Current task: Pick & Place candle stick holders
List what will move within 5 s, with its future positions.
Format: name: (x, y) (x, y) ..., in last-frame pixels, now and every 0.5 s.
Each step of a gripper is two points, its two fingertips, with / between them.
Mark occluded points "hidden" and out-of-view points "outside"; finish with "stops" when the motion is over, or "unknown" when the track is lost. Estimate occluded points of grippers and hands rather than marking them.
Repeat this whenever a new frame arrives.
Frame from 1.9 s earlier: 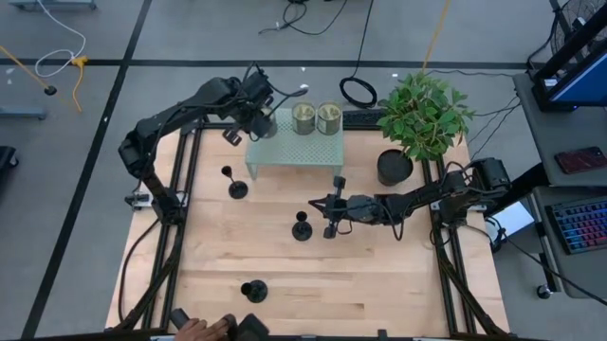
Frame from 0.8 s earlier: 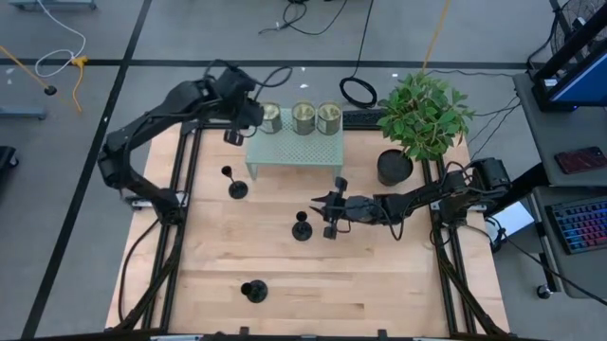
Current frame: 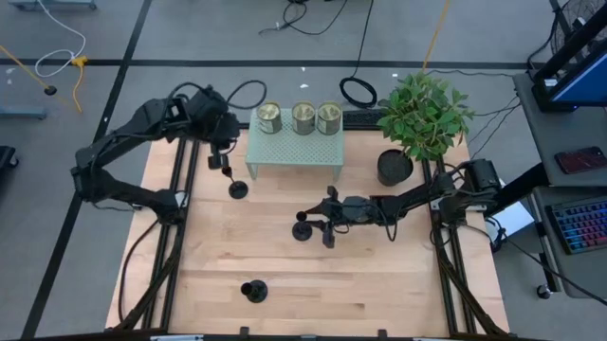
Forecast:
black candlestick holder: (302, 226) (302, 226) (302, 223) (306, 206) (318, 170) (329, 144) stops
robot's left gripper: (235, 136)/(235, 140) (230, 135)/(231, 139) (234, 144)/(235, 147) (237, 148)/(238, 151) (239, 145)/(240, 149) (239, 145)/(241, 148) (239, 145)/(241, 148) (239, 145)/(241, 148) (231, 149)/(232, 153) (224, 163)/(226, 167) (226, 169)/(228, 172)
robot's right gripper: (303, 221)/(304, 213) (299, 224)/(300, 216) (300, 218)/(300, 217) (300, 207)/(300, 206) (320, 162)/(321, 162) (332, 137)/(332, 137) (328, 139)/(330, 138) (326, 141)/(331, 137) (327, 150)/(334, 143) (326, 169)/(332, 160) (325, 173)/(331, 165)

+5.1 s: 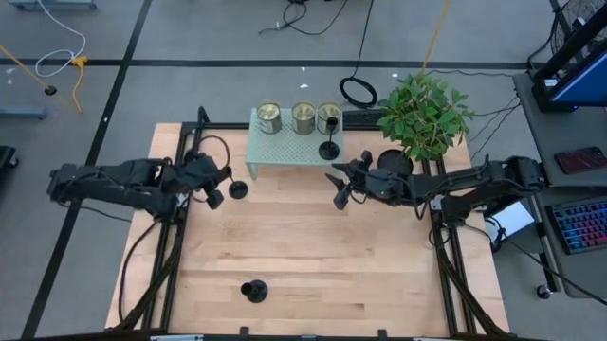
black candlestick holder: (235, 184) (235, 184) (235, 184) (235, 184) (236, 183) (236, 179) (234, 177) (232, 175) (233, 175) (235, 169) (232, 161)
robot's left gripper: (227, 172)/(229, 175) (227, 181)/(229, 184) (228, 185)/(231, 187) (232, 184)/(234, 186) (233, 181)/(235, 183) (233, 177)/(236, 178) (234, 172)/(236, 174) (233, 168)/(236, 169) (236, 168)/(237, 169) (239, 163)/(239, 163) (236, 155)/(236, 155)
robot's right gripper: (326, 173)/(332, 165) (327, 175)/(332, 166) (327, 175)/(332, 166) (327, 175)/(332, 166) (327, 175)/(332, 166) (327, 175)/(332, 166) (327, 175)/(332, 166) (327, 175)/(332, 166) (328, 176)/(333, 168) (333, 179)/(338, 171) (335, 182)/(341, 174)

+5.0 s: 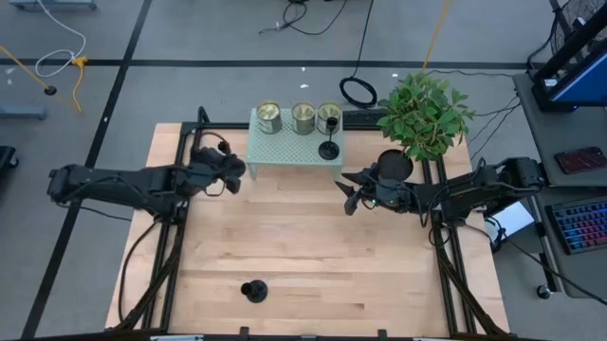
black candlestick holder: (232, 161) (259, 167) (286, 155) (295, 144) stops
robot's left gripper: (236, 155)/(236, 155) (264, 162)/(264, 162) (291, 151)/(292, 151) (302, 138)/(302, 138) (304, 139)/(305, 140) (304, 137)/(305, 140) (302, 135)/(306, 143) (280, 138)/(285, 150) (254, 164)/(256, 178) (253, 208)/(250, 221) (245, 246)/(238, 258)

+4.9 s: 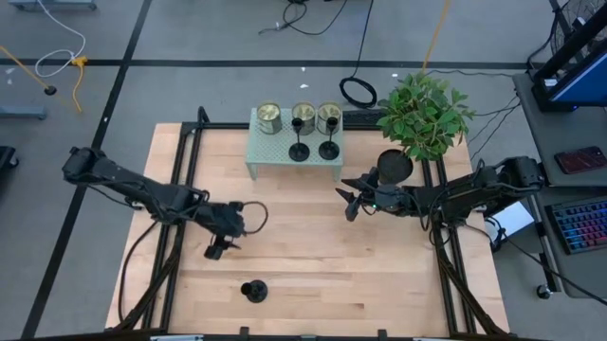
black candlestick holder: (254, 291) (254, 291) (254, 291) (254, 291) (252, 290) (262, 263) (272, 236) (273, 178) (266, 137) stops
robot's left gripper: (246, 235)/(241, 248) (244, 265)/(234, 276) (252, 272)/(243, 283) (259, 288)/(249, 300) (258, 294)/(256, 295) (265, 283)/(265, 284) (275, 236)/(275, 237) (278, 175)/(278, 176) (269, 131)/(269, 131) stops

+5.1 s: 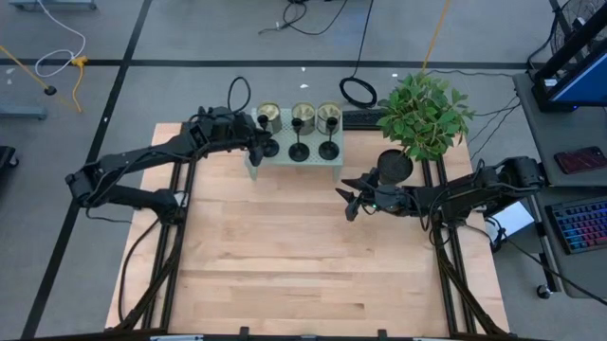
robot's left gripper: (270, 133)/(271, 135) (269, 133)/(270, 136) (268, 132)/(271, 137) (266, 132)/(272, 141) (258, 131)/(262, 141) (257, 169)/(256, 179) (263, 196)/(263, 197) (265, 192)/(265, 193) (262, 198)/(262, 199) (247, 202)/(247, 204) (234, 198)/(234, 200)

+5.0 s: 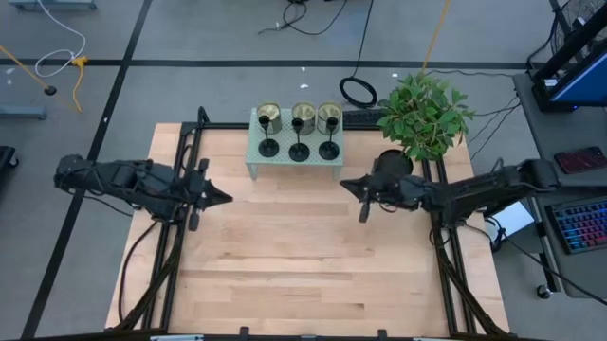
robot's right gripper: (339, 182)/(339, 182) (350, 183)/(350, 182) (350, 184)/(350, 183) (355, 182)/(355, 182) (360, 182)/(360, 181) (364, 181)/(364, 181) (365, 186)/(365, 186) (374, 188)/(374, 187) stops

